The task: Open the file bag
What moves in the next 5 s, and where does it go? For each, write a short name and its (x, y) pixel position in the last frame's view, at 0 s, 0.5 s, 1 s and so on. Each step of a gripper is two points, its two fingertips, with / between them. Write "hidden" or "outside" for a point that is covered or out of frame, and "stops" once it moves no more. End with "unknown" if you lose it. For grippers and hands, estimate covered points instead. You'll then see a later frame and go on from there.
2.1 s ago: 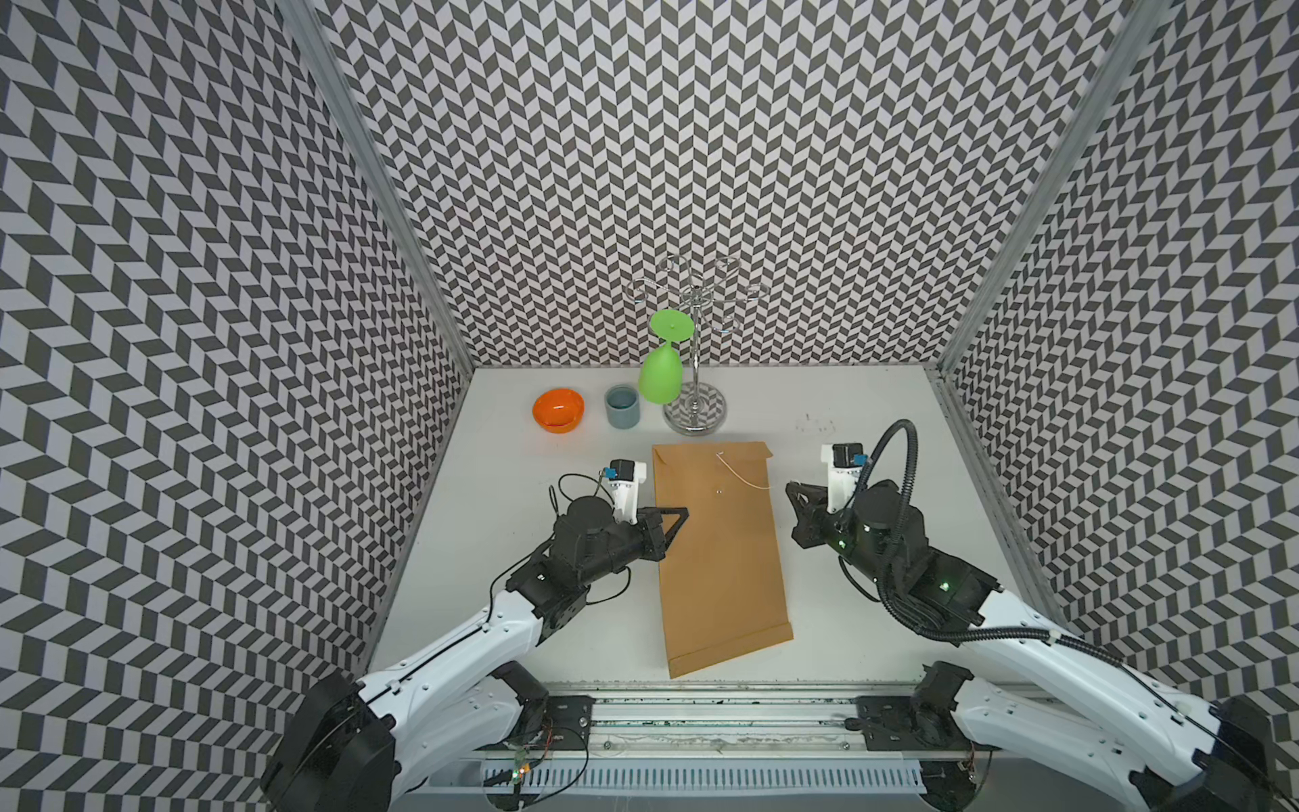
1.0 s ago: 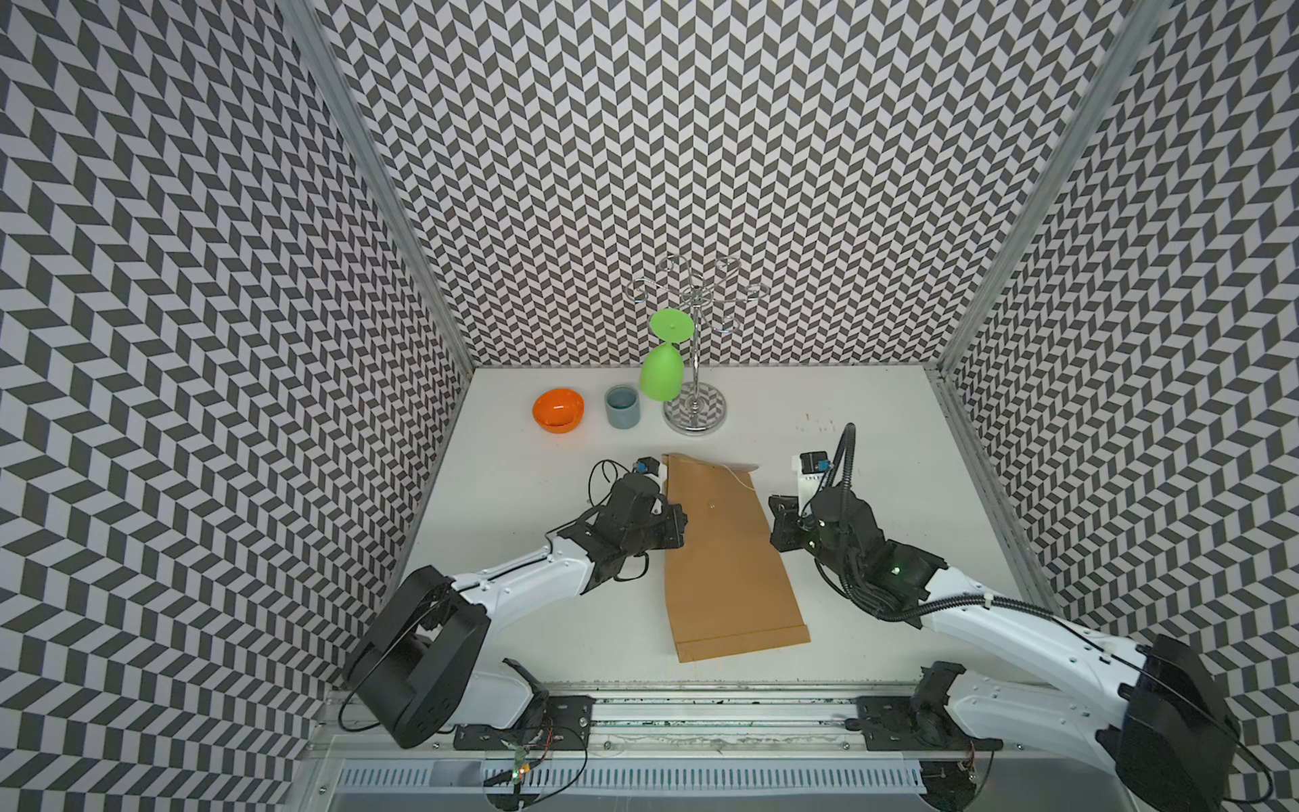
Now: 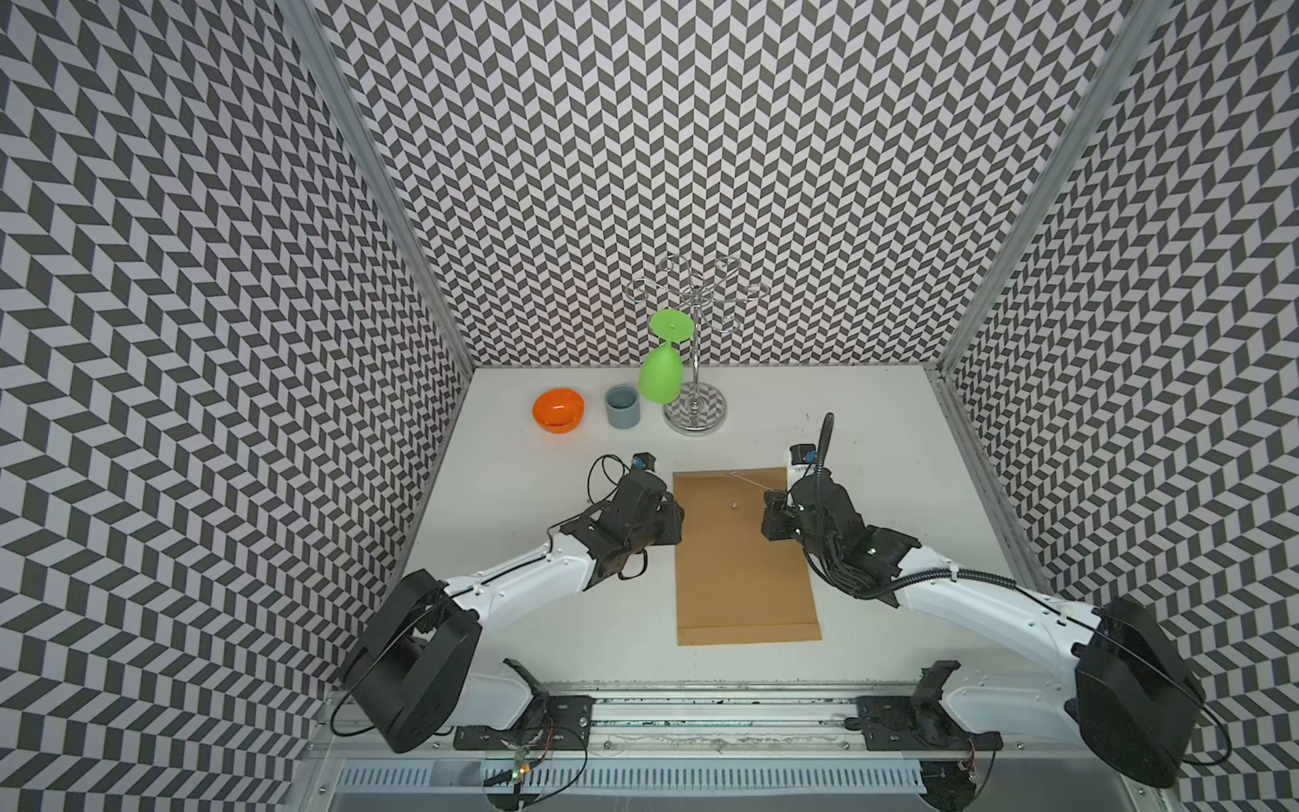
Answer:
robot's left gripper: (667, 515)/(685, 514) (702, 586)/(704, 586) (695, 599)/(696, 599) stops
robot's right gripper: (765, 494)/(767, 494) (763, 434)/(765, 434) (759, 403)/(761, 403) (752, 396)/(788, 399) (730, 500)/(750, 497) (729, 470)/(735, 469) (734, 459)/(740, 459) (736, 457)/(742, 457) (735, 457)/(743, 457) (728, 436)/(751, 436) (736, 446)/(759, 446)

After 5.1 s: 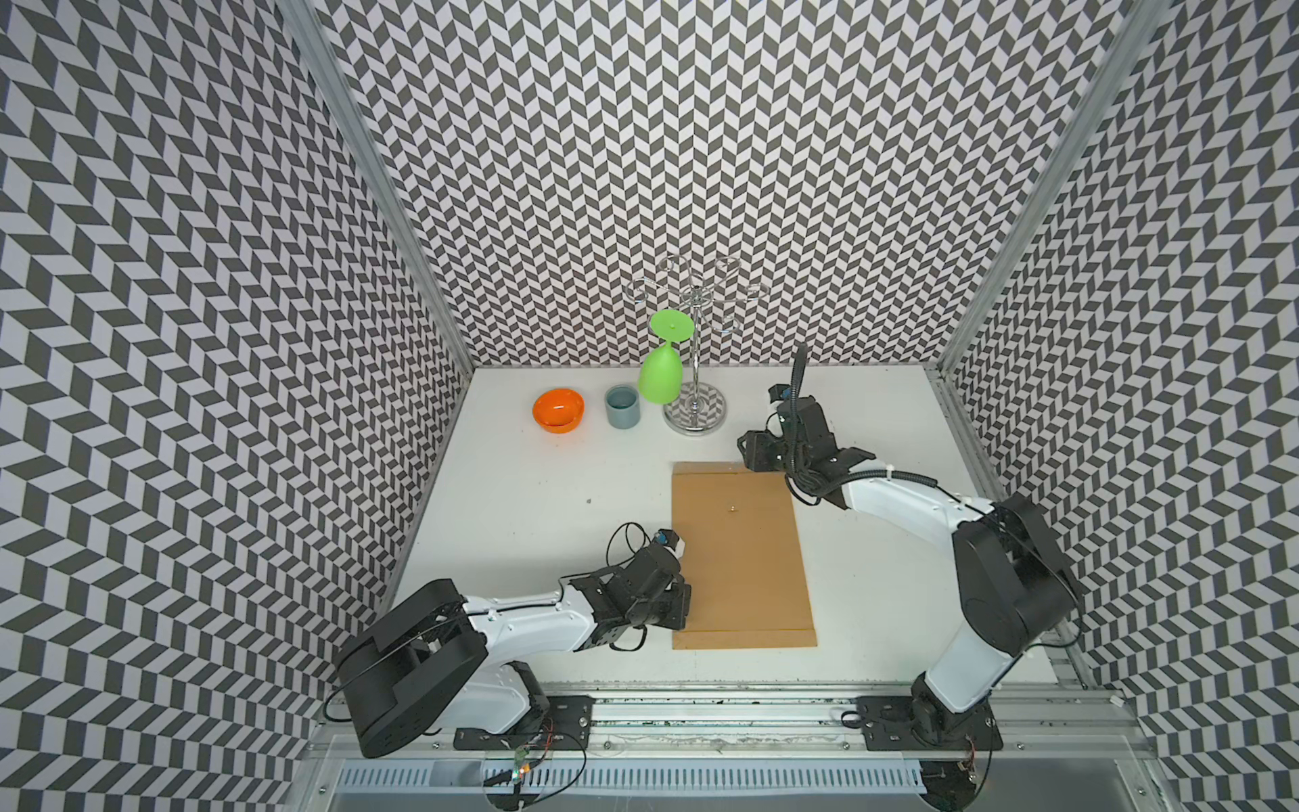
robot's left gripper: (687, 600)/(688, 600) (685, 600)/(686, 601) (683, 601)/(684, 601) (682, 600)/(683, 600) (682, 600)/(683, 600) (681, 599)/(683, 599) (681, 601)/(682, 601) (681, 600)/(682, 600) (677, 598)/(678, 598) (673, 504)/(708, 511) (515, 474)/(571, 459)
robot's right gripper: (738, 442)/(761, 441) (727, 476)/(746, 475) (726, 466)/(742, 465) (726, 461)/(743, 460) (725, 462)/(742, 460) (722, 461)/(739, 459) (718, 464)/(742, 461) (718, 464)/(747, 461) (739, 464)/(769, 462) (815, 468)/(861, 470) (882, 482)/(936, 507)

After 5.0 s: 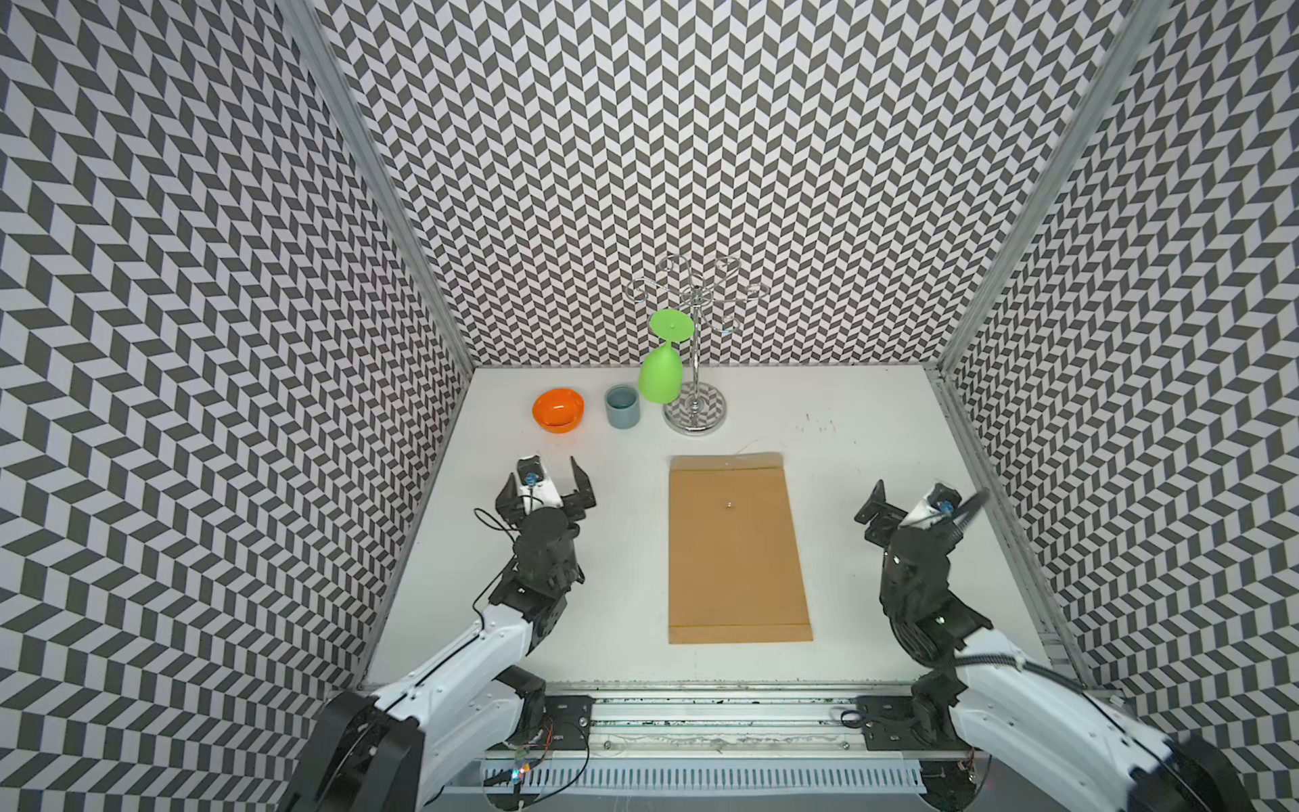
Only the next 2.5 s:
robot's right gripper: (882, 482)/(937, 507) (918, 489)/(971, 518) (874, 464)/(925, 473) stops

